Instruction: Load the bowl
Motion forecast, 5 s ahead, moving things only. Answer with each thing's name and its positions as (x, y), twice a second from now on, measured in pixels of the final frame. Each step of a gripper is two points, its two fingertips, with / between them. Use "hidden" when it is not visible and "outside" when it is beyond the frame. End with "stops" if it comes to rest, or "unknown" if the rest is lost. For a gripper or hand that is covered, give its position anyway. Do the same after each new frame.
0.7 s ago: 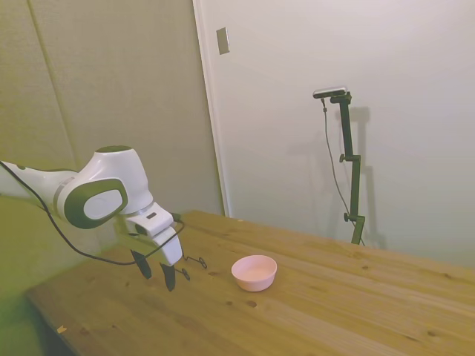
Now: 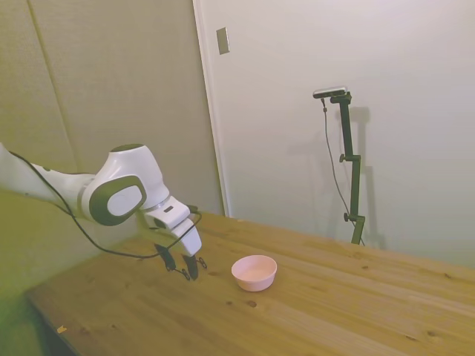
pink bowl: (255, 273) (255, 273) (255, 273) (255, 273) (255, 273) (254, 273) (237, 261) (209, 242) (200, 235) (186, 235) (184, 239)
robot gripper: (173, 270)/(194, 280) (196, 266)/(216, 276) (219, 262)/(238, 272) (230, 263)/(248, 273) (233, 265)/(246, 273) (238, 266)/(243, 270) (223, 253)/(225, 254) (194, 230)/(197, 231) (185, 223)/(187, 224) (172, 221)/(174, 222) (171, 225)/(173, 227)

